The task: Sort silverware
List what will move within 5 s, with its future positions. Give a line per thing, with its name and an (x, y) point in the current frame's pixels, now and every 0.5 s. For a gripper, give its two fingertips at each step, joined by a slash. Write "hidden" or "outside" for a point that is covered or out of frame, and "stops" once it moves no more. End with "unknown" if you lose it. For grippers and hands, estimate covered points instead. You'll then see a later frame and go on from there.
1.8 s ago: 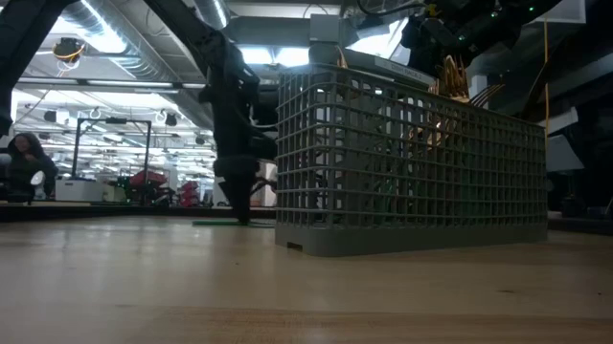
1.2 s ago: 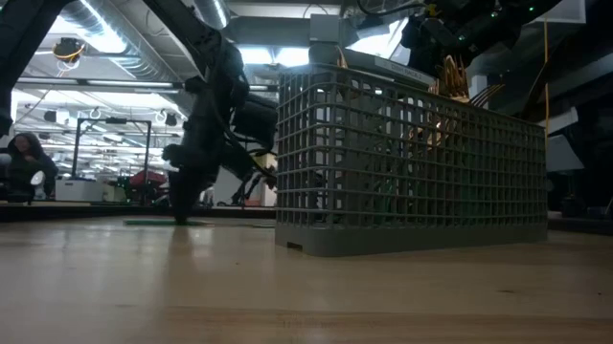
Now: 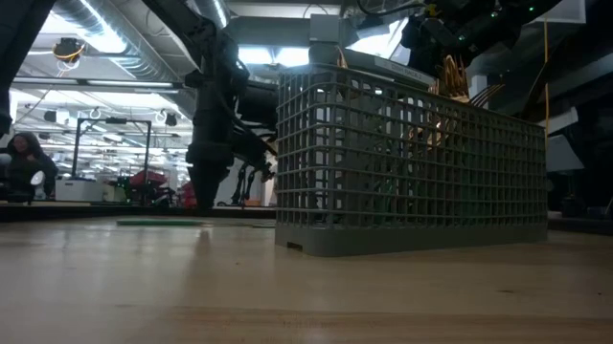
green-handled gold knife: (190, 223) (190, 223) (191, 223) (195, 221) (199, 218) (213, 215) (230, 205) (247, 194) (264, 183) stops
robot's left gripper: (204, 216)/(204, 216) (195, 227)/(195, 228) (196, 227)/(196, 228) (196, 225)/(196, 225) (202, 217)/(203, 217) (213, 216)/(213, 216) (243, 195)/(244, 195) (258, 185)/(259, 185) stops
robot's right gripper: (387, 94)/(387, 98) (387, 94)/(387, 98) (387, 94)/(387, 98) (387, 94)/(387, 98) (387, 94)/(387, 98) (386, 94)/(387, 98) (386, 94)/(387, 97) (386, 94)/(387, 98) (378, 101)/(380, 104) (349, 117)/(352, 121) (331, 129)/(334, 134)

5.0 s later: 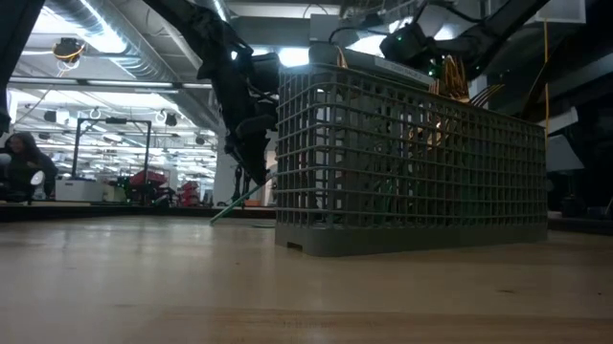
robot's right gripper: (330, 130)/(334, 135) (326, 133)/(329, 138) (322, 132)/(326, 136) (316, 146)/(320, 151) (310, 142)/(313, 146) (309, 144)/(313, 149) (313, 150)/(317, 154) (312, 145)/(316, 150) (303, 152)/(306, 157) (302, 149)/(305, 152) (299, 142)/(299, 143)

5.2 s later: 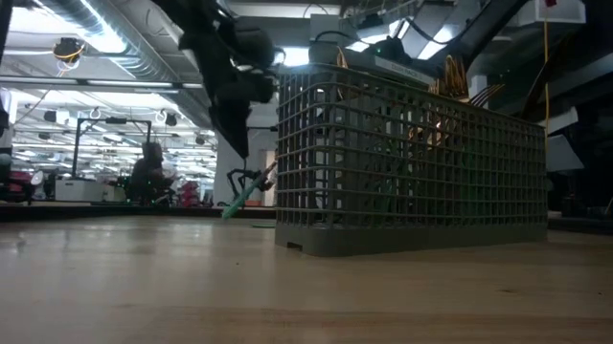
green-handled gold knife: (269, 170) (337, 111) (409, 50) (459, 31) (474, 53) (463, 98) (448, 128) (443, 136) (439, 139) stops
robot's left gripper: (245, 159)/(246, 158) (221, 156)/(222, 155) (228, 162)/(229, 162) (238, 157)/(239, 157) (238, 157)/(239, 157) (238, 157)/(239, 157) (242, 155)/(243, 155) (289, 173)/(288, 173) (319, 206)/(319, 207) (329, 226)/(329, 229) (327, 234)/(327, 234)
robot's right gripper: (300, 133)/(300, 133) (332, 59)/(332, 59) outside outside (469, 9)/(469, 9) (467, 68)/(467, 68) (481, 90)/(485, 99) (478, 90)/(481, 101) (469, 84)/(471, 94) (460, 83)/(463, 93) (453, 83)/(455, 92)

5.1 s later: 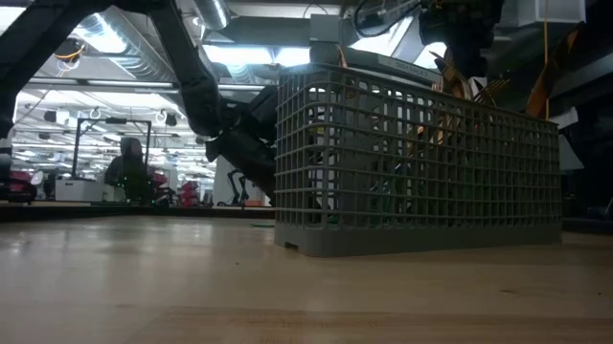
green-handled gold utensil: (308, 225) hidden hidden hidden hidden hidden hidden hidden (372, 51) hidden hidden
robot's left gripper: (327, 234)/(327, 234) (326, 210)/(327, 210) (325, 160)/(325, 160) (337, 118)/(337, 118) (339, 111)/(339, 111) (341, 111)/(341, 111) (340, 114)/(341, 113) (339, 111)/(341, 109) (303, 107)/(305, 104) (299, 96)/(301, 93) (317, 65)/(318, 59)
robot's right gripper: (449, 83)/(452, 92) (436, 80)/(437, 89) (394, 68)/(399, 76) (370, 59)/(377, 68) (361, 88)/(369, 97) (344, 104)/(351, 111) (345, 106)/(347, 108) (356, 94)/(357, 96) (384, 51)/(385, 52) outside outside

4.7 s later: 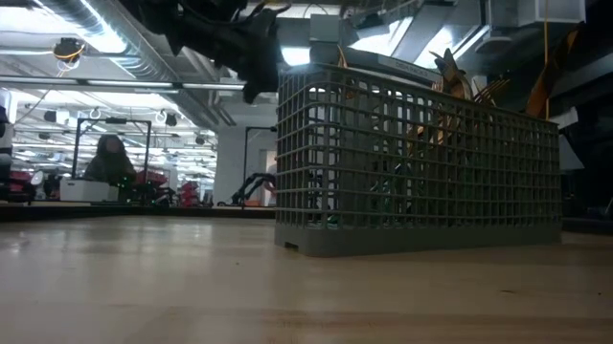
green-handled gold utensil: hidden hidden (415, 69) (397, 82) (391, 112) (396, 148) stops
robot's left gripper: (304, 90)/(305, 85) (322, 52)/(322, 46) (325, 39)/(325, 33) (325, 38)/(325, 32) outside (194, 7)/(191, 1) (162, 44)/(158, 39) (164, 67)/(160, 62) (162, 95)/(159, 90) stops
robot's right gripper: outside outside (411, 22)/(409, 23) outside (385, 45)/(381, 45) (387, 0)/(385, 1) outside (514, 8)/(511, 14) (536, 28)/(530, 35) (516, 68)/(510, 73) (511, 78)/(505, 83)

